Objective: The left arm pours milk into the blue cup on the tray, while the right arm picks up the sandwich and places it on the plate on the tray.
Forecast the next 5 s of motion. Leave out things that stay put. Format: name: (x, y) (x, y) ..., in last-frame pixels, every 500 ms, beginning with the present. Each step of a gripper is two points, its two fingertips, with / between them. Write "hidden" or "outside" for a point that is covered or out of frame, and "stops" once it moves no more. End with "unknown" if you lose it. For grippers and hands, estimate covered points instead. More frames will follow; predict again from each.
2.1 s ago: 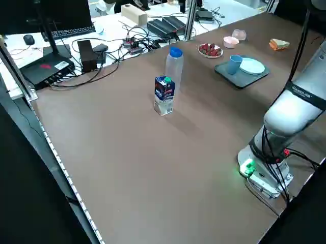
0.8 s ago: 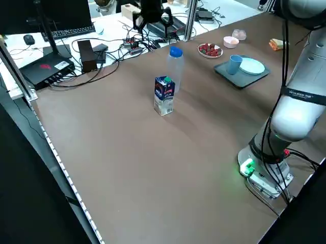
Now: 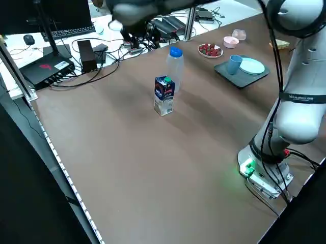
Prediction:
blue and white milk carton: (164, 96) (164, 96) (164, 96) (164, 96) (164, 96) (164, 96) (164, 96) (164, 96) (164, 95) (164, 94) (169, 77)
left gripper: (133, 49)/(157, 45) (140, 58)/(160, 63) (146, 68)/(164, 80) (148, 77)/(165, 90) (150, 86)/(166, 98) (152, 89)/(167, 100) (154, 92)/(169, 102) (155, 93)/(169, 103) (156, 93)/(169, 102) (157, 93)/(169, 101) (162, 75)/(174, 83)
right gripper: outside outside (275, 32)/(284, 35) (275, 38)/(284, 41) (275, 43)/(283, 46) (276, 41)/(282, 43) (276, 39)/(282, 41) (273, 40)/(277, 41) (264, 43)/(269, 45) (256, 47)/(261, 49) (252, 50)/(257, 51)

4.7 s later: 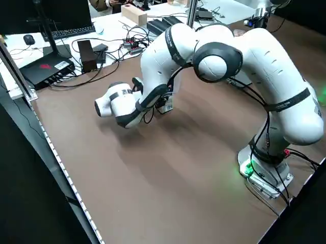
blue and white milk carton: (164, 94) (171, 68) (179, 42) (188, 27) (202, 34) (215, 41) (224, 46) (226, 49) (227, 51) (227, 51) (223, 48)
left gripper: (157, 93)/(169, 101) (165, 66)/(177, 74) (174, 38)/(185, 46) (184, 22)/(195, 30) (198, 29)/(210, 37) (211, 35)/(224, 44) (221, 40)/(233, 49) (224, 42)/(234, 53) (226, 44)/(235, 55) (226, 43)/(234, 55) (221, 40)/(231, 52)
right gripper: (253, 48)/(258, 50) (251, 51)/(257, 52) (250, 53)/(256, 54) (250, 55)/(255, 55) outside outside outside outside outside outside outside

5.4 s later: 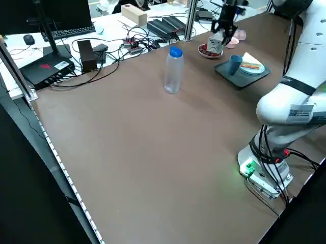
blue and white milk carton: (216, 42) (204, 36) (191, 30) (173, 53) (164, 77) (164, 85) (164, 92) (162, 94) (159, 94) stops
left gripper: (212, 35)/(225, 44) (198, 30)/(211, 38) (183, 25)/(196, 33) (165, 47)/(178, 55) (156, 71)/(168, 78) (156, 80)/(168, 88) (156, 90)/(168, 98) (146, 89)/(159, 99) (134, 86)/(149, 98) (136, 75)/(153, 86) (153, 56)/(171, 62)

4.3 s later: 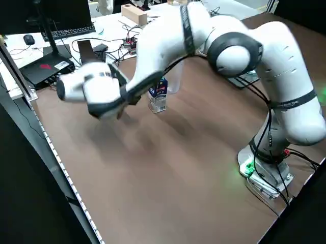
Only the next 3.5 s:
left gripper: (128, 84)/(144, 98) (145, 65)/(163, 73) (162, 46)/(181, 48) (178, 27)/(198, 25) (185, 18)/(203, 13) (190, 13)/(207, 7) (194, 13)/(210, 7) (196, 13)/(212, 7)

